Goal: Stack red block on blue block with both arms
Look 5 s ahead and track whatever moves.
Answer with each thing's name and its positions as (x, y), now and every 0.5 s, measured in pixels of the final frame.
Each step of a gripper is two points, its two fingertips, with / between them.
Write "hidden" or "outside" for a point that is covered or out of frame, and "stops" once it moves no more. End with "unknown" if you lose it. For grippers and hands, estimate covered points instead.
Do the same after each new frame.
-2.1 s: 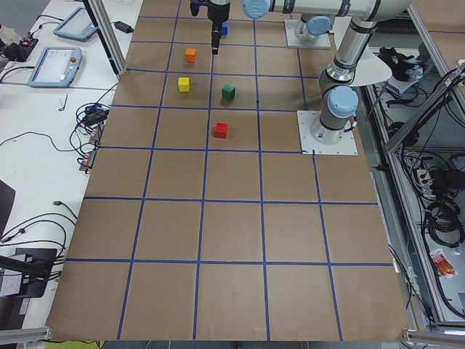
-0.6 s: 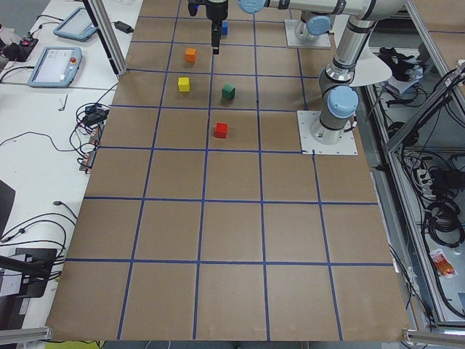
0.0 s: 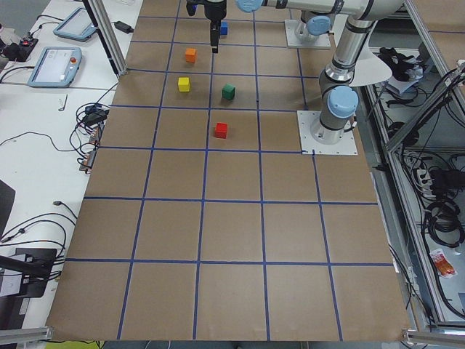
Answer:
red block: (221, 130) (221, 130) (221, 130) (221, 130) (220, 128) (217, 122) (214, 116) (214, 77) (216, 66) (219, 63) (220, 61)
robot's left gripper: (216, 54)/(218, 40) (216, 58)/(217, 45) (216, 93)/(218, 78) (218, 127)/(221, 112) (221, 137)/(224, 121) (220, 137)/(223, 125) (213, 125)/(215, 116) (210, 83)/(212, 76) (224, 63)/(224, 56) (229, 65)/(228, 59) (218, 67)/(217, 60)

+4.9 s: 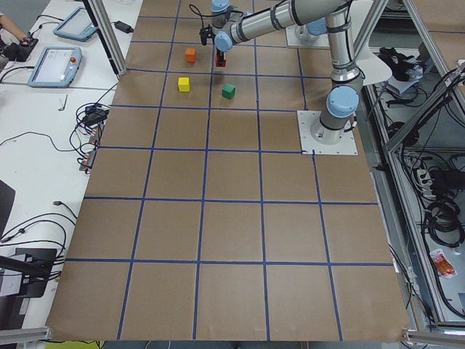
red block: (221, 60) (218, 64) (214, 68) (211, 71) stops
robot's left gripper: (222, 66)/(221, 59) (213, 71)/(213, 64) (212, 76)/(211, 67) (207, 69)/(206, 56) (203, 67)/(205, 53) (212, 60)/(216, 45) (214, 57)/(219, 42) (218, 59)/(222, 44) stops
robot's right gripper: outside outside outside outside outside (215, 14)/(214, 5) (209, 41)/(208, 32) (211, 60)/(209, 50) (212, 68)/(211, 58) (214, 74)/(212, 64) (215, 76)/(213, 66)

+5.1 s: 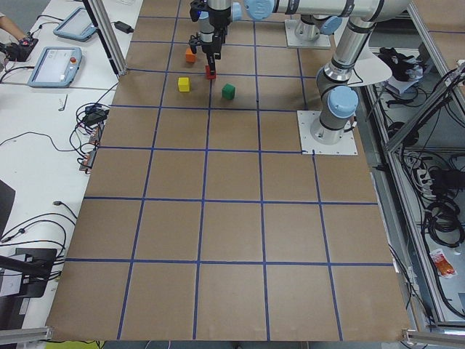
robot's right gripper: (215, 76)/(213, 68) (212, 65)/(211, 59) (214, 28)/(214, 22) (222, 11)/(223, 6) (225, 16)/(224, 11) (226, 20)/(224, 15) (226, 21)/(225, 16) (227, 22)/(226, 17) (228, 23)/(227, 18) (228, 23)/(227, 15) (227, 14)/(226, 6)

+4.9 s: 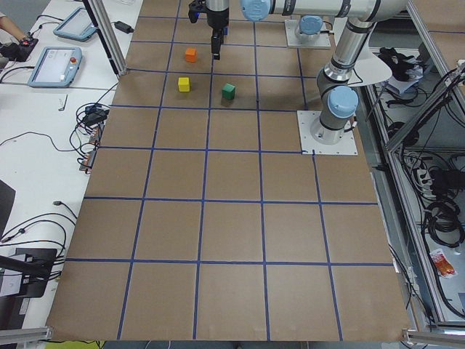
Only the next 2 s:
robot's right gripper: (227, 19)/(226, 10) (226, 1)/outside outside outside outside

